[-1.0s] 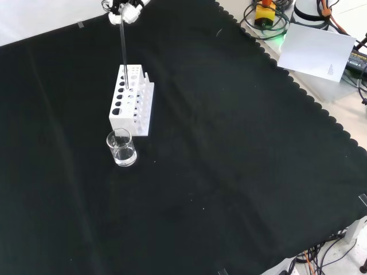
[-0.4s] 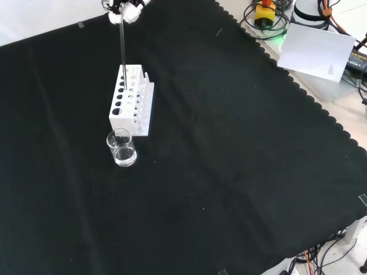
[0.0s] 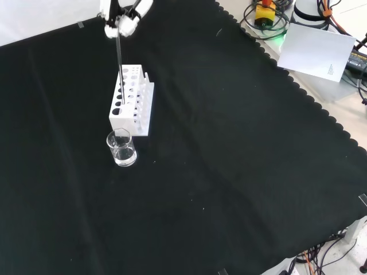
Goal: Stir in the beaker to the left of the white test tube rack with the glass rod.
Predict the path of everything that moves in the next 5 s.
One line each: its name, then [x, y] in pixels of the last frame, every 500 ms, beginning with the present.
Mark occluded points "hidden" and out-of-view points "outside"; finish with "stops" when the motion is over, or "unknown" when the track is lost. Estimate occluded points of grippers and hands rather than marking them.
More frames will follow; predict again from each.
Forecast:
glass rod: [120, 61] [118, 80] [115, 92] [111, 102] [109, 111] [108, 115] [112, 113] [114, 119] [115, 122] [114, 121] [113, 119]
robot's hand: [121, 30] [119, 51] [113, 64] [108, 76] [104, 87] [101, 94] [104, 92] [115, 96] [107, 105] [101, 100] [106, 94]

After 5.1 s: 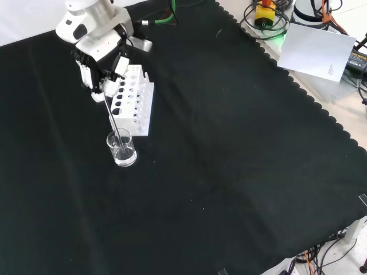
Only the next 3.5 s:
robot's hand: [107, 96] [105, 105] [104, 98] [109, 94] [107, 106] [106, 101] [114, 96] [108, 103]

